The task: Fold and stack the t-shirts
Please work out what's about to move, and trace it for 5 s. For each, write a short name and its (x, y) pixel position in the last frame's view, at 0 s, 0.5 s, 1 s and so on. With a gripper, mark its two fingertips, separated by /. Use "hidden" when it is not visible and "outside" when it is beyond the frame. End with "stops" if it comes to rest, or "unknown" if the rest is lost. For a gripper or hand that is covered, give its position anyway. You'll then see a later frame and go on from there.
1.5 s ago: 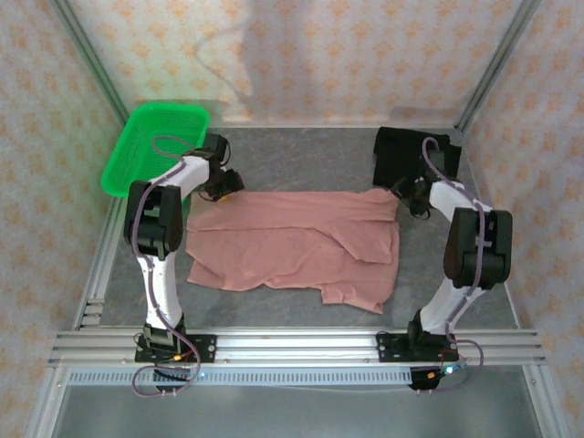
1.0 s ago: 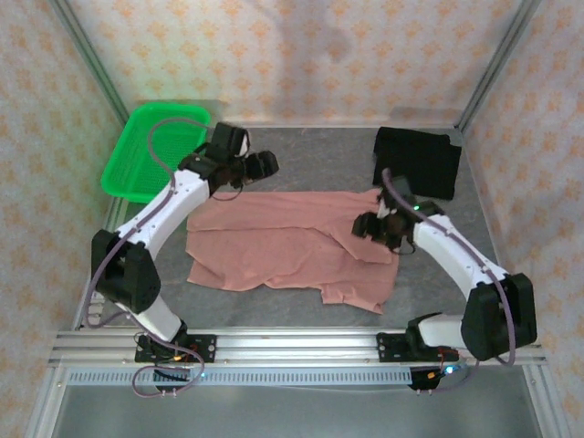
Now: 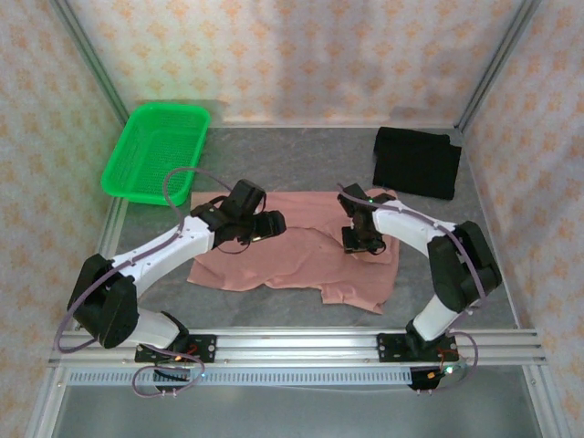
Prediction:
robot's left gripper: (260, 233)/(281, 226) (263, 234)/(283, 228) (279, 232)/(298, 228) (292, 232)/(311, 230) (319, 233)/(337, 233) (338, 243)/(354, 238) (345, 253)/(359, 243) (356, 250)/(364, 241) (360, 242)/(366, 234) (359, 240)/(364, 233) (357, 238)/(359, 237)
robot's right gripper: (352, 250)/(363, 249) (356, 242)/(356, 242) (364, 235)/(364, 235) (365, 226)/(366, 226) (363, 218)/(368, 218) (371, 200)/(393, 207) (375, 215)/(400, 229) (373, 222)/(400, 238) stops

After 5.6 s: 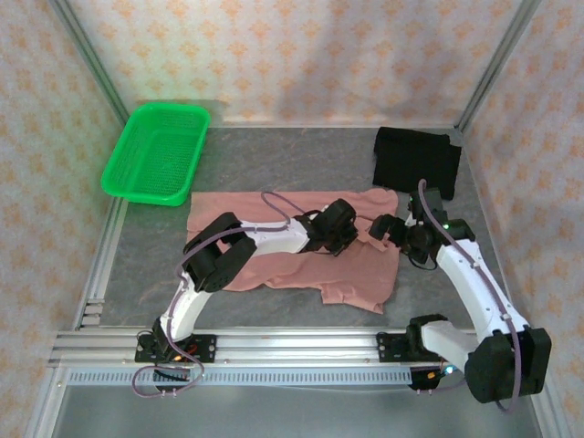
robot's left gripper: (353, 236)/(353, 236) (344, 234)/(344, 234) (335, 240)/(335, 240) (330, 244)/(330, 244) (329, 245)/(329, 245) (325, 247)/(325, 247) (322, 252)/(322, 252) (295, 232)/(305, 227) (193, 259)/(214, 241) (188, 287)/(205, 271) (191, 290)/(206, 277)
robot's right gripper: (376, 233)/(405, 248) (380, 238)/(407, 255) (379, 245)/(399, 258) (375, 253)/(385, 260) (377, 254)/(380, 256) (385, 257)/(385, 257) (390, 260)/(390, 260) (385, 242)/(409, 258) (372, 248)/(398, 267) (378, 269)/(406, 290) (375, 275)/(397, 292)

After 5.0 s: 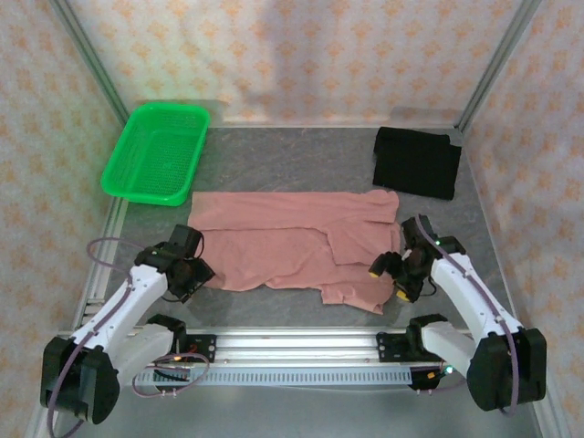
pink t-shirt: (297, 245) (297, 245) (297, 245) (298, 244) (297, 243) (296, 241) (296, 237) (297, 231) (296, 225) stops
robot's left gripper: (191, 290)/(206, 277) (189, 287)/(200, 276) (193, 283)/(195, 280) (191, 261)/(191, 261) (186, 270)/(187, 269) (186, 271)/(186, 271) (184, 257)/(185, 257) (186, 238)/(186, 238) (189, 226)/(189, 225) (192, 221)/(192, 221) (193, 219)/(193, 218)
robot's right gripper: (375, 275)/(397, 292) (372, 273)/(394, 291) (372, 273)/(395, 291) (372, 285)/(393, 300) (375, 283)/(390, 293) (380, 287)/(380, 287) (378, 258)/(378, 258) (374, 233)/(374, 233) (365, 212)/(366, 212) (343, 191)/(354, 201) (366, 212)/(379, 224)

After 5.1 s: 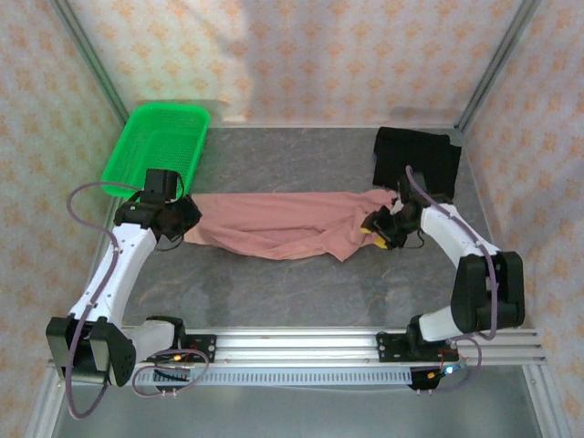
robot's left gripper: (193, 219)/(193, 218) (192, 218)/(192, 218) (192, 219)/(192, 219) (191, 221)/(191, 221) (191, 226)/(191, 226) (191, 231)/(191, 230) (191, 232)/(192, 232) (191, 233)/(191, 233) stops
robot's right gripper: (364, 230)/(375, 240) (360, 227)/(366, 234) (363, 223)/(363, 223) (371, 240)/(371, 240) (351, 235)/(351, 235) (337, 215)/(349, 223) (354, 258)/(363, 264) (345, 259)/(345, 259) (328, 262)/(328, 262) (360, 227)/(367, 237) (364, 234)/(370, 240)

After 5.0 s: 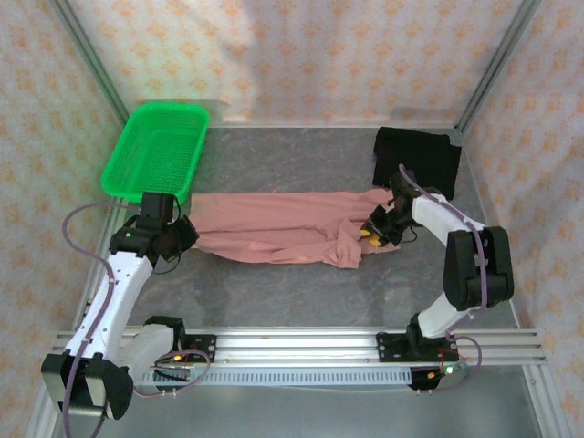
pink t-shirt: (297, 227) (297, 227) (297, 227) (296, 227) (295, 235) (294, 244) (292, 250) (291, 242) (290, 239) (287, 237) (286, 236)
robot's left gripper: (190, 237)/(190, 237) (190, 237)/(190, 237) (190, 237)/(190, 237) (188, 240)/(188, 240) (178, 249)/(178, 249) (178, 279)/(178, 279) (178, 291)/(178, 290) (178, 270)/(178, 269) (177, 254)/(177, 254) (171, 260)/(171, 260) (175, 258)/(175, 257)
robot's right gripper: (364, 234)/(370, 240) (362, 227)/(367, 233) (364, 229)/(364, 229) (379, 222)/(379, 222) (407, 243)/(407, 243) (415, 287)/(415, 287) (408, 262)/(408, 262) (400, 227)/(400, 227) (396, 213)/(396, 213) (391, 206)/(391, 206) (387, 200)/(387, 200)

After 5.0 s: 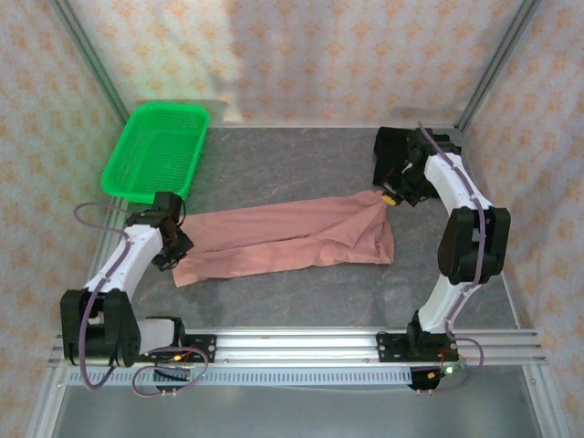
robot's left gripper: (175, 257)/(175, 257) (175, 244)/(185, 237) (195, 231)/(213, 219) (200, 260)/(216, 247) (200, 270)/(215, 259) (197, 274)/(212, 263) (195, 279)/(209, 268) (195, 279)/(209, 269) (195, 280)/(209, 270) (193, 280)/(208, 269) (186, 279)/(200, 267)
robot's right gripper: (387, 200)/(387, 200) (381, 199)/(381, 199) (366, 178)/(373, 184) (367, 194)/(377, 204) (351, 228)/(356, 235) (349, 229)/(353, 234) (348, 224)/(348, 224) (333, 202)/(333, 202) (322, 198)/(322, 198) (315, 191)/(325, 201) (374, 216)/(389, 230)

